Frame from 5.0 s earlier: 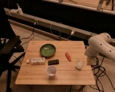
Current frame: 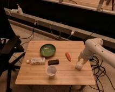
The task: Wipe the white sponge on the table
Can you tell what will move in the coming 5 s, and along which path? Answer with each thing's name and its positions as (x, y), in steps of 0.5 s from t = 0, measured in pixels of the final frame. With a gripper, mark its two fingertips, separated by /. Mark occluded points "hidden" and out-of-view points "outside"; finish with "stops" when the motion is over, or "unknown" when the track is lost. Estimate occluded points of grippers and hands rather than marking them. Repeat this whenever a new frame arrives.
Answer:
white sponge: (79, 65) (79, 65) (79, 65) (79, 66) (79, 66) (78, 66) (78, 66) (78, 66) (78, 67) (77, 67) (75, 68)
robot's right gripper: (84, 66)/(77, 60) (86, 68)/(75, 61) (85, 69)/(75, 61) (83, 69)/(77, 64) (82, 69)/(76, 64) (84, 70)/(74, 62) (84, 70)/(75, 62) (82, 70)/(76, 65) (82, 69)/(76, 65) (82, 69)/(76, 65) (79, 70)/(74, 65)

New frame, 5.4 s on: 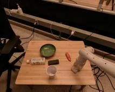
white sponge: (75, 68) (74, 68) (74, 68) (73, 67) (72, 67) (71, 67) (70, 67) (70, 66) (69, 66) stops
robot's right gripper: (78, 68)/(76, 67) (80, 70)/(80, 69) (80, 68)/(79, 68) (79, 71)/(74, 68) (76, 70)/(72, 67) (75, 70)/(71, 67) (74, 69)/(69, 66) (72, 69)/(67, 66) (70, 68)/(66, 66) (72, 67)/(68, 65) (71, 68)/(66, 65)

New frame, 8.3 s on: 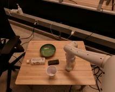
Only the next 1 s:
white sponge: (69, 67) (75, 67) (77, 67)
robot's right gripper: (71, 66)/(70, 66) (77, 66)/(76, 66) (79, 67)/(78, 66)

